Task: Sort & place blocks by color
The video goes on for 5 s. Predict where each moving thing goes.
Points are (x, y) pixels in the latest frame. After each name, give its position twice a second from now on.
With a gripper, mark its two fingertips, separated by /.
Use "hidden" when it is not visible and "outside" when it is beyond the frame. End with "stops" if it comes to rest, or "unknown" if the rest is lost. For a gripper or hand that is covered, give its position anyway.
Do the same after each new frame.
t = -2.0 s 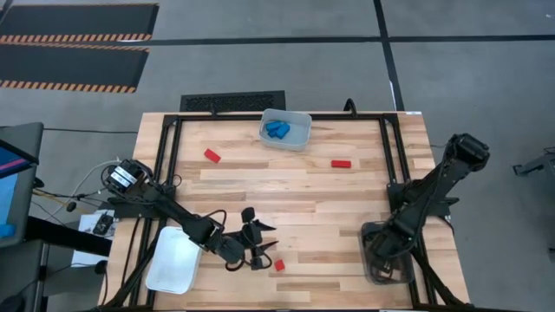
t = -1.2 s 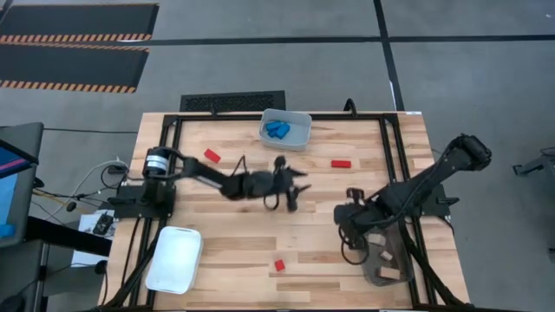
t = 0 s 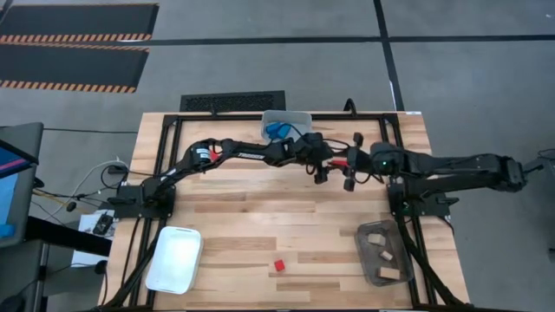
long red block: (341, 164) (341, 164) (341, 164) (341, 164) (341, 164) (340, 166) (337, 171) (333, 179) (331, 178) (297, 184) (254, 205)
robot's left gripper: (335, 154)/(337, 167) (347, 147)/(348, 161) (342, 156)/(342, 169) (335, 159)/(335, 172) (335, 161)/(335, 169) (337, 161)/(338, 166) (331, 168)/(331, 172) (326, 175)/(326, 179) (324, 173)/(324, 178) (300, 176)/(300, 181) (248, 201)/(248, 206)
robot's right gripper: (327, 163)/(329, 155) (329, 154)/(331, 146) (329, 153)/(331, 146) (329, 154)/(331, 146) (329, 154)/(331, 146) (329, 153)/(331, 146) (346, 141)/(349, 135) (364, 138)/(368, 133) (363, 145)/(366, 139) (361, 149)/(364, 143) (341, 148)/(344, 142)

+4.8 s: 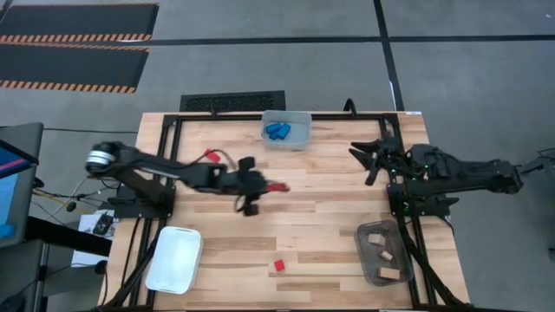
long red block: (276, 187) (222, 231) (184, 256) (178, 253) (176, 251) hidden (177, 248) stops
robot's left gripper: (267, 185)/(268, 190) (215, 226)/(214, 231) (177, 251)/(176, 256) (174, 245)/(174, 252) (173, 242)/(174, 253) (186, 235)/(186, 247) (190, 233)/(189, 244) (218, 207)/(219, 220) (237, 202)/(239, 214) (236, 168)/(243, 177) (216, 148)/(225, 151)
robot's right gripper: (349, 149)/(351, 143) (329, 157)/(330, 150) (318, 158)/(320, 152) (316, 159)/(318, 153) (317, 159)/(318, 152) (314, 160)/(316, 154) (312, 165)/(313, 158) (290, 190)/(290, 181) (265, 201)/(265, 192) (268, 200)/(268, 191) (272, 200)/(273, 191)

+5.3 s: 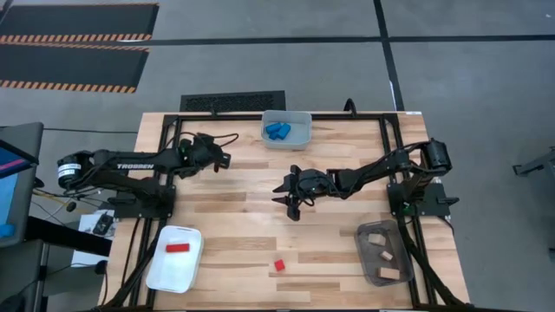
medium red block: hidden (212, 156) hidden hidden hidden (214, 203) (197, 232) (177, 263) (173, 265) stops
robot's left gripper: (210, 144)/(220, 148) (204, 144)/(219, 144) (203, 157)/(217, 153) (206, 155)/(217, 154) (214, 152)/(219, 153) (222, 168)/(227, 172) (201, 242)/(202, 249) (181, 255)/(184, 266) (178, 249)/(182, 262) (235, 244)/(238, 260) (267, 254)/(267, 270)
robot's right gripper: (272, 199)/(273, 191) (272, 200)/(273, 191) (274, 207)/(275, 198) (276, 208)/(277, 200) (279, 209)/(280, 200) (281, 201)/(283, 193) (278, 210)/(281, 203) (276, 218)/(278, 211) (276, 215)/(278, 208) (276, 218)/(278, 211) (280, 218)/(282, 211)

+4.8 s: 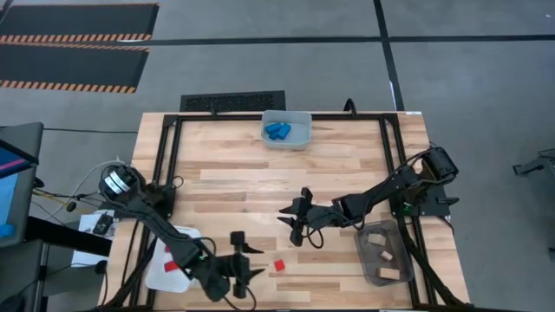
small red cube: (279, 265) (279, 265) (279, 265) (279, 265) (279, 264) (278, 263) (277, 256) (276, 251) (275, 247) (275, 245) (269, 243)
robot's left gripper: (264, 253)/(265, 268) (264, 258)/(264, 274) (263, 254)/(264, 269) (263, 253)/(264, 268) (262, 251)/(263, 266) (261, 250)/(262, 265) (262, 246)/(264, 261) (270, 241)/(273, 256) (273, 236)/(277, 251) (274, 240)/(276, 247) (273, 237)/(275, 246)
robot's right gripper: (277, 218)/(279, 211) (285, 238)/(285, 230) (279, 275)/(277, 260) (281, 275)/(278, 259) (281, 273)/(279, 258) (281, 269)/(279, 259) (281, 262)/(279, 251) (278, 252)/(278, 242) (278, 254)/(277, 243) (278, 254)/(278, 242) (278, 247)/(279, 234)

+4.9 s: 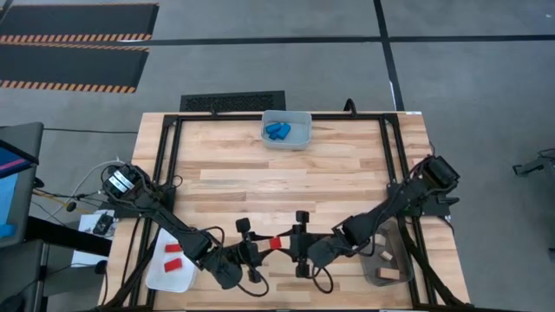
small red cube: (275, 243) (245, 245) (216, 248) (193, 250) hidden hidden hidden (194, 243) stops
robot's left gripper: (274, 237)/(276, 246) (267, 238)/(268, 246) (209, 256)/(209, 264) (190, 250)/(190, 258) (185, 247)/(186, 255) (187, 242)/(189, 257) (215, 221)/(217, 236) (248, 215)/(249, 230) (264, 188)/(265, 203) (268, 183)/(268, 198) (258, 175)/(261, 190)
robot's right gripper: (278, 249)/(278, 236) (280, 245)/(282, 231) (284, 236)/(288, 223) (284, 236)/(288, 224) (285, 237)/(288, 224) (284, 237)/(288, 224) (275, 237)/(277, 223) (276, 236)/(276, 223) (307, 213)/(305, 200) (329, 208)/(327, 196) (332, 205)/(329, 192)

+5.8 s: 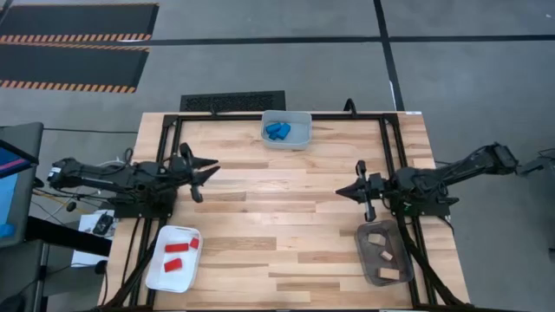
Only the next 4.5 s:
robot's left gripper: (218, 161)/(220, 166) (208, 168)/(208, 169) (210, 171)/(210, 172) (208, 169)/(208, 169) (210, 170)/(210, 170) (213, 173)/(213, 173) (217, 177)/(217, 177) stops
robot's right gripper: (337, 192)/(337, 192) (346, 190)/(346, 189) (347, 195)/(346, 195) stops

